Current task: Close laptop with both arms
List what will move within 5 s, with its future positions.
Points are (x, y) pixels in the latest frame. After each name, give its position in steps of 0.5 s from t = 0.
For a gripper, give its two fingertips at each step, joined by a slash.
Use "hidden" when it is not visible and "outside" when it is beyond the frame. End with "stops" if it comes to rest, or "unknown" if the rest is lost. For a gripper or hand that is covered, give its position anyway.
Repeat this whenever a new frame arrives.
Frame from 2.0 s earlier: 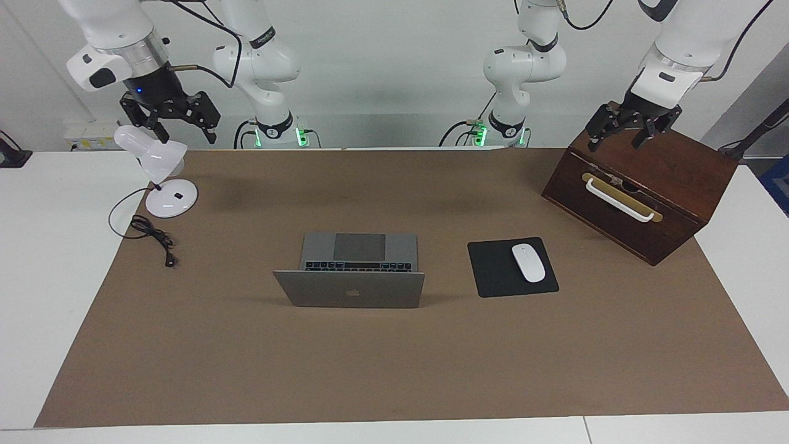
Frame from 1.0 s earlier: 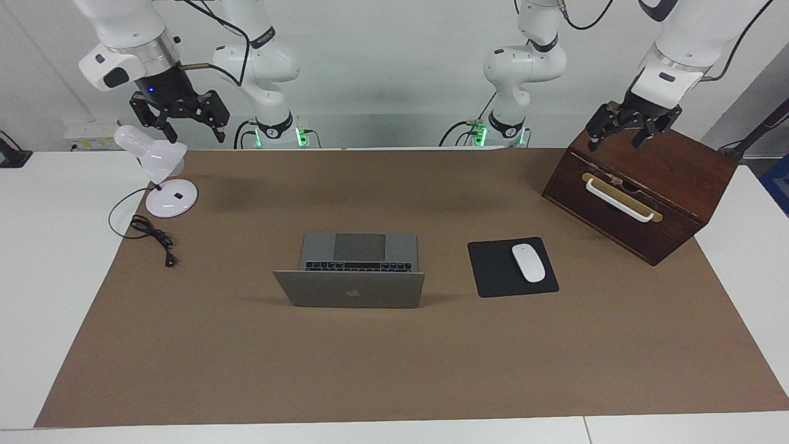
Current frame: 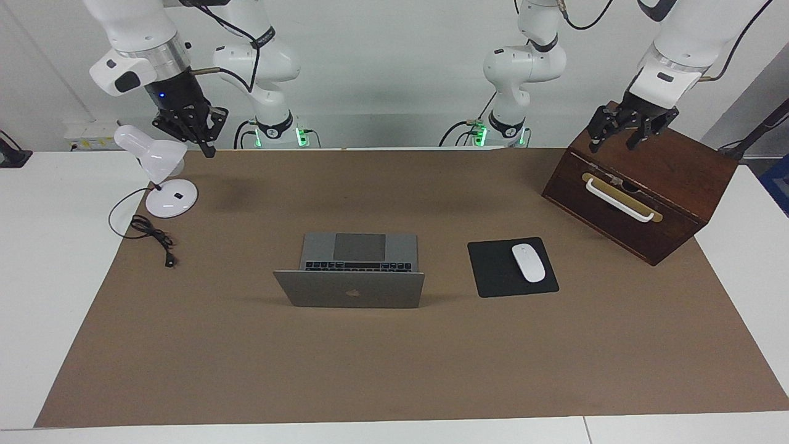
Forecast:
robot's left gripper: (595, 148)/(630, 145) (612, 150)/(614, 150) (618, 156)/(619, 156) (609, 172)/(609, 172) (547, 189)/(547, 189) (483, 191)/(484, 191) (443, 208)/(443, 208) (431, 232)/(431, 232) (424, 245)/(424, 245) (410, 245)/(410, 245) (407, 247)/(407, 247)
robot's right gripper: (210, 155)/(211, 155) (208, 178)/(209, 178) (216, 221)/(216, 221) (230, 257)/(231, 257) (256, 286)/(257, 286) (282, 297)/(283, 297) (293, 305)/(294, 305) (301, 310)/(301, 310) stops

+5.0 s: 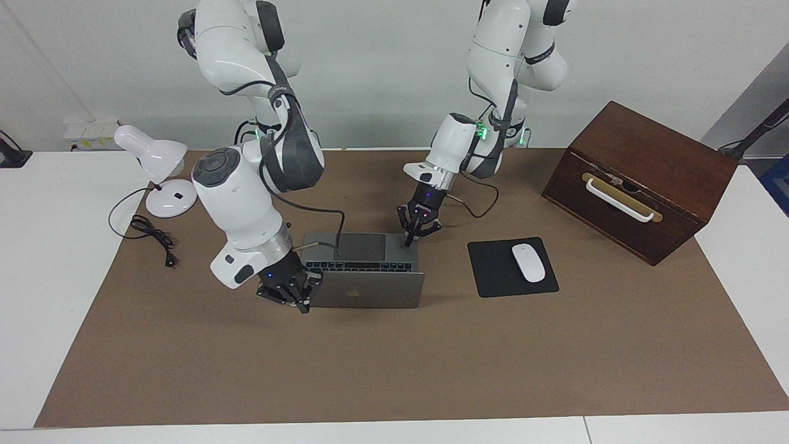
robot's right gripper: (305, 309)/(305, 309) (305, 309)/(305, 309) (310, 307)/(311, 307) (313, 298)/(313, 298) (314, 280)/(314, 279) (324, 266)/(324, 266) (324, 257)/(324, 257) (323, 253)/(323, 253) (326, 250)/(326, 250) (329, 246)/(329, 246) (332, 246)/(332, 246)

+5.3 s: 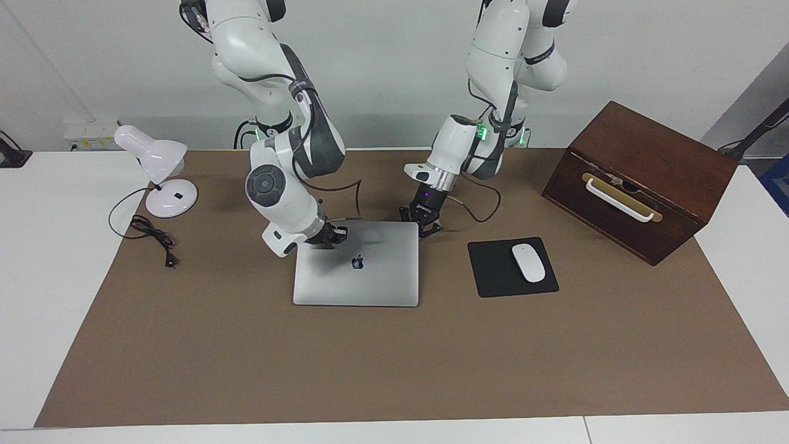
robot's left gripper: (409, 248)/(409, 248) (409, 248)/(409, 248) (409, 248)/(409, 248) (409, 248)/(409, 248) (410, 248)/(410, 248) (419, 237)/(419, 238) (434, 213)/(434, 213) (457, 184)/(458, 184) (491, 163)/(495, 164) (531, 155)/(564, 160) (580, 148)/(615, 148)
robot's right gripper: (332, 245)/(332, 245) (334, 245)/(334, 245) (335, 246)/(335, 245) (331, 247)/(331, 247) (318, 248)/(318, 248) (307, 233)/(307, 233) (266, 209)/(289, 209) (239, 191)/(282, 191) (221, 173)/(264, 173) (216, 174)/(259, 175) (203, 176)/(246, 176)

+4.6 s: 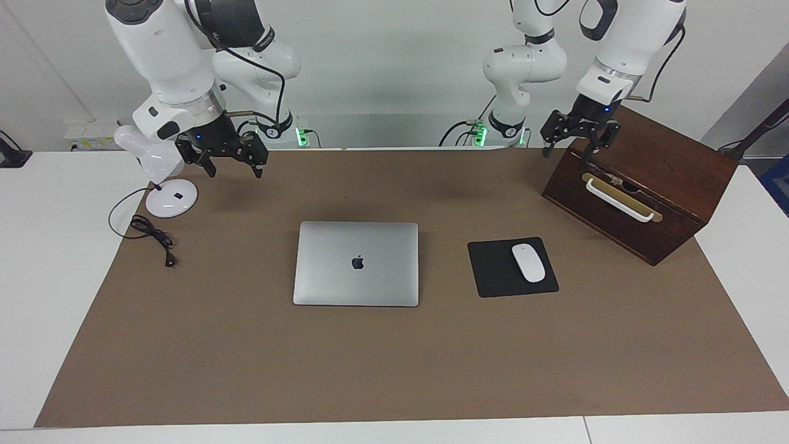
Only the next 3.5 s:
robot's left gripper: (546, 155)/(581, 159) (586, 143)/(622, 143) (610, 141)/(647, 139) (608, 139)/(646, 137) (606, 147)/(645, 146) stops
robot's right gripper: (215, 174)/(258, 175) (198, 177)/(241, 176) (194, 176)/(238, 175) (187, 175)/(231, 175) stops

